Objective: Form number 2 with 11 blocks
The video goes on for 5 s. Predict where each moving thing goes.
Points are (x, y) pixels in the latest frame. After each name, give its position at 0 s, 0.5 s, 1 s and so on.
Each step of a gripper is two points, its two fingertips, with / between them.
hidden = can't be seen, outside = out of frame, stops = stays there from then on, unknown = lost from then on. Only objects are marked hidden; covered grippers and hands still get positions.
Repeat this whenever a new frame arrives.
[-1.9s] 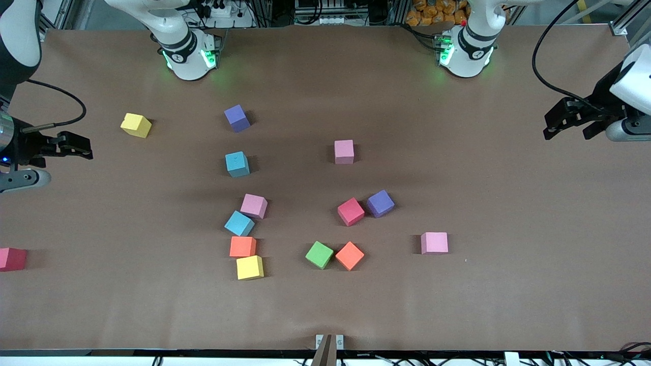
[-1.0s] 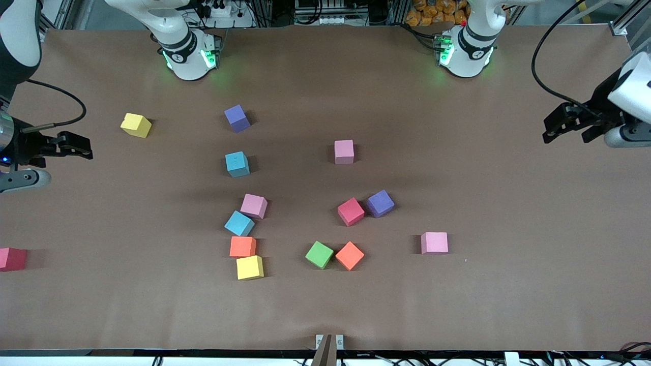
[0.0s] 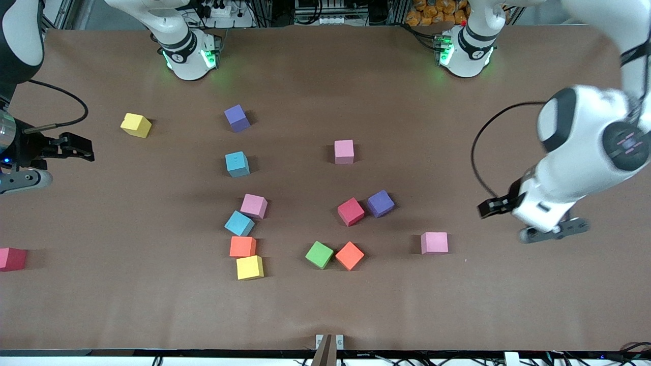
robot's left gripper: (484, 215)/(512, 209) (446, 239)/(471, 234) (428, 249)/(451, 246) (421, 252)/(444, 249) (422, 255)/(446, 252) (427, 256)/(451, 254) (420, 252)/(445, 252) stops
robot's right gripper: (51, 166)/(93, 158) (67, 169)/(108, 159) (88, 166)/(126, 154) (110, 151)/(145, 139) (151, 142)/(183, 133) (182, 131)/(210, 121) (195, 128)/(222, 119) (211, 124)/(236, 115) (220, 118)/(244, 108) (229, 119)/(251, 108) (226, 122)/(247, 110)

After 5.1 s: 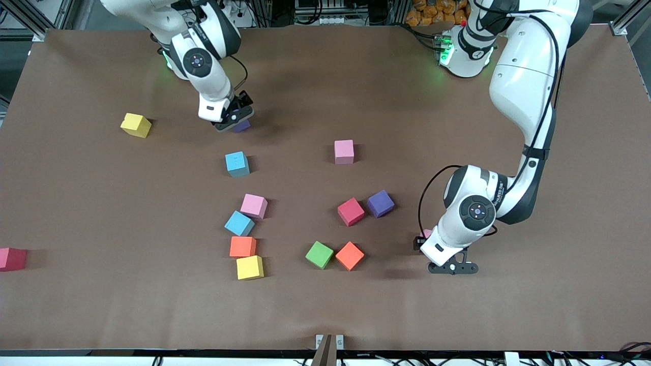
purple cube: (237, 118) (237, 118) (237, 118) (237, 118) (238, 118) hidden (289, 108) (300, 117) (307, 123) (310, 119) (312, 121)
pink cube: (431, 241) (431, 241) (430, 241) (431, 242) (438, 242) (447, 234) (434, 224) (430, 212) (420, 191) (408, 177) (404, 173)
robot's left gripper: (421, 250)/(445, 250) (420, 249)/(444, 249) (422, 248)/(441, 248) (425, 250)/(443, 247) (440, 252)/(453, 243) (452, 245)/(462, 231) (437, 236)/(444, 221) (438, 224)/(443, 209) (427, 195)/(431, 179) (411, 183)/(413, 167) (410, 178)/(410, 162)
robot's right gripper: (223, 123)/(245, 111) (222, 123)/(244, 111) (225, 126)/(246, 114) (230, 125)/(243, 117) (231, 124)/(244, 116) (251, 117)/(261, 106) (278, 111)/(284, 98) (301, 125)/(305, 112) (304, 132)/(307, 119) (310, 127)/(312, 114) (313, 128)/(315, 115)

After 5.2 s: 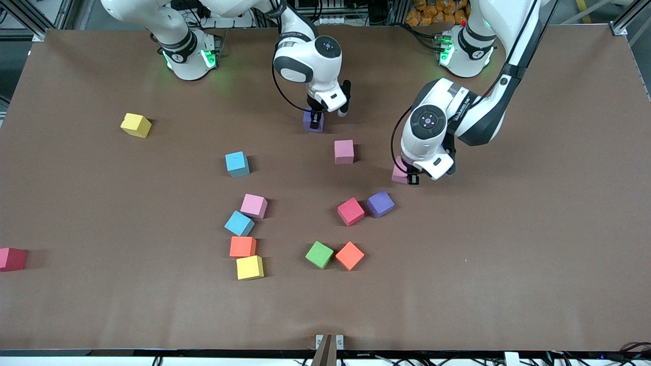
pink cube: (403, 172) (399, 169) (393, 165) (390, 161) (383, 153) (368, 141) (352, 130) (337, 124) (332, 122) stops
robot's left gripper: (410, 177)/(410, 162) (405, 174)/(404, 159) (400, 170)/(399, 155) (396, 167)/(395, 151) (393, 160)/(392, 145) (375, 146)/(374, 131) (358, 133)/(356, 119) (340, 126)/(339, 111) stops
robot's right gripper: (313, 128)/(315, 115) (314, 128)/(316, 115) (315, 129)/(317, 113) (317, 131)/(320, 110) (305, 131)/(310, 108) (281, 150)/(287, 125) (242, 172)/(257, 147) (202, 189)/(225, 168) (195, 202)/(219, 180) (200, 190)/(227, 176) (210, 176)/(236, 169)

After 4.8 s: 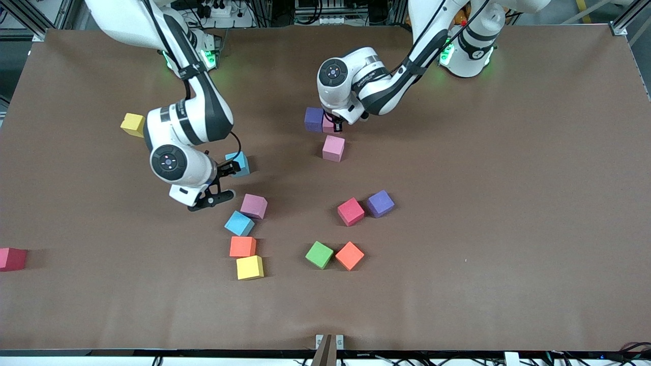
light blue cube: (237, 164) (237, 164) (237, 164) (237, 164) (237, 164) (238, 164) (238, 165) (240, 165) (247, 164) (252, 160) (252, 160)
robot's left gripper: (337, 127)/(336, 114) (336, 125)/(335, 112) (337, 127)/(336, 109) (339, 126)/(337, 107) (338, 123)/(337, 103) (336, 137)/(340, 117) (336, 161)/(345, 143) (329, 156)/(336, 137) (332, 153)/(338, 135) (334, 153)/(341, 135) (341, 155)/(344, 140)
robot's right gripper: (206, 180)/(233, 171) (212, 174)/(238, 167) (217, 170)/(242, 164) (220, 166)/(245, 160) (220, 166)/(245, 159) (223, 165)/(248, 159) (225, 168)/(247, 162) (229, 168)/(245, 164) (237, 163)/(252, 157) (245, 162)/(257, 151) (247, 165)/(256, 152)

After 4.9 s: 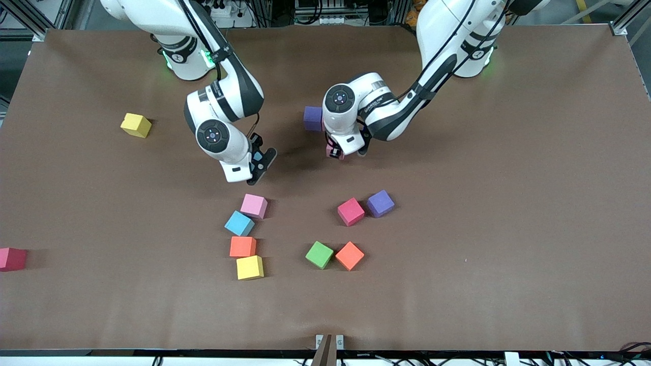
pink cube: (336, 148) (350, 148) (348, 136) (349, 128) (348, 123) stops
robot's left gripper: (337, 153)/(341, 138) (353, 155)/(353, 139) (350, 138)/(350, 124) (352, 132)/(352, 118) (350, 127)/(351, 113) (349, 124)/(350, 111) (346, 123)/(348, 110) (346, 125)/(348, 107) (348, 123)/(350, 105) (348, 122)/(350, 104) (362, 157)/(363, 137)

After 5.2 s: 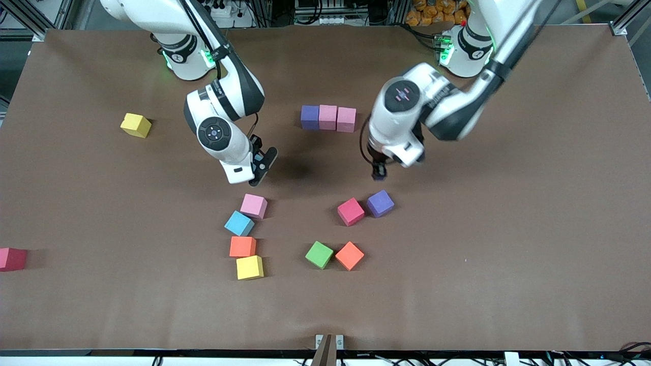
robot's left gripper: (375, 175)/(373, 154) (395, 208)/(389, 187) (389, 212)/(382, 192) (389, 213)/(382, 193) (382, 215)/(385, 194) (376, 213)/(389, 197) stops

